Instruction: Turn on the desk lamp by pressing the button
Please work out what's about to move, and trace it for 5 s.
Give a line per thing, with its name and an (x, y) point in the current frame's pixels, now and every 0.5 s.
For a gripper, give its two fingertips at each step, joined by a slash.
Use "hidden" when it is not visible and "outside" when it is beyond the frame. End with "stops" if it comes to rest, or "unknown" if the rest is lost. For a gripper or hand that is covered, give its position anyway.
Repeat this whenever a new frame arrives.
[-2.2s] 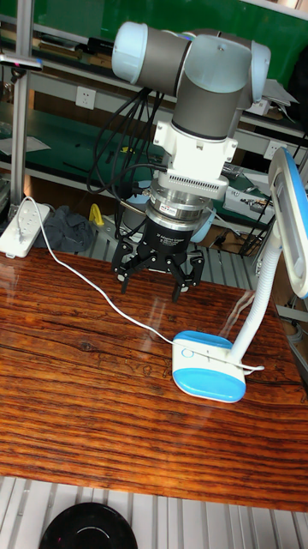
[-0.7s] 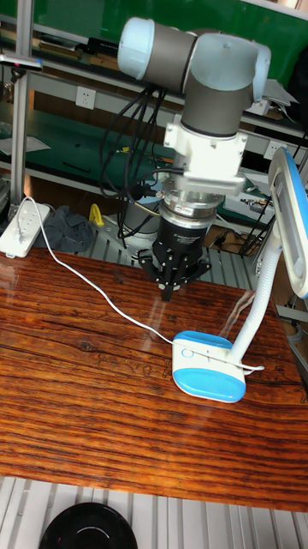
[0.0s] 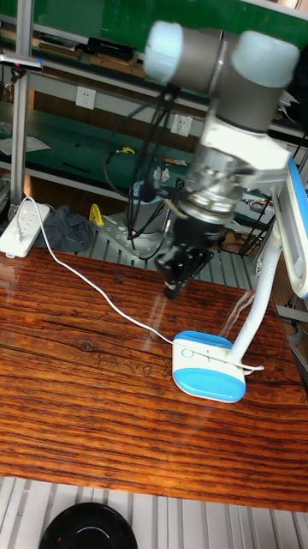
black two-finger gripper: (169, 298)/(172, 297) (177, 303)/(180, 301) (178, 308)/(180, 306) (179, 317)/(181, 315) (181, 325)/(183, 323) (185, 332)/(187, 330) (183, 334)/(185, 333) (178, 336)/(180, 334) (177, 334)/(179, 333) (182, 332)/(183, 331) (186, 332)/(188, 330)

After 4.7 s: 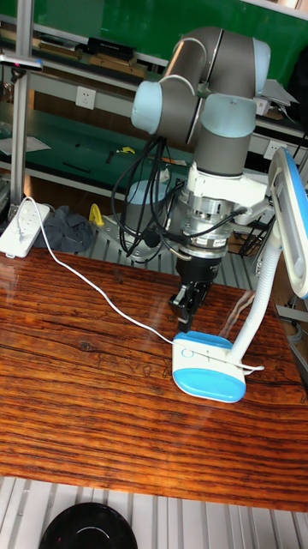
black two-finger gripper: (182, 332)/(184, 330) (189, 332)/(191, 330) (187, 336)/(189, 335) (184, 342)/(186, 341) (180, 350)/(182, 349) (178, 355)/(180, 354) (182, 355)/(184, 354) (185, 356)/(187, 354) (186, 355)/(188, 353) (185, 348)/(187, 347) (184, 340)/(186, 338)

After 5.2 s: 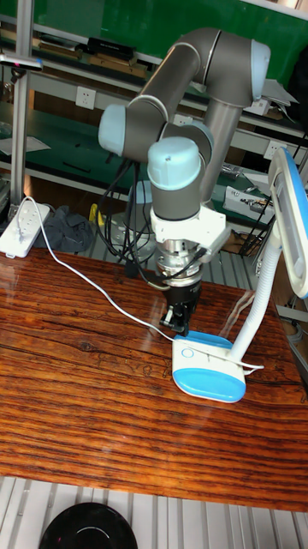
black two-finger gripper: (183, 336)/(185, 335) (187, 343)/(189, 341) (187, 348)/(189, 346) (188, 350)/(190, 349) (189, 351)/(191, 349) (189, 351)/(192, 350) (190, 352)/(193, 351) (192, 355)/(195, 354) stops

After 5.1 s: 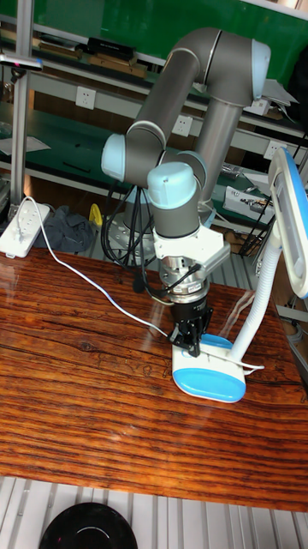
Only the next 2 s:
black two-finger gripper: (194, 357)/(197, 355) (193, 357)/(196, 355) (191, 357)/(194, 355) (190, 355)/(193, 353) (188, 352)/(191, 350)

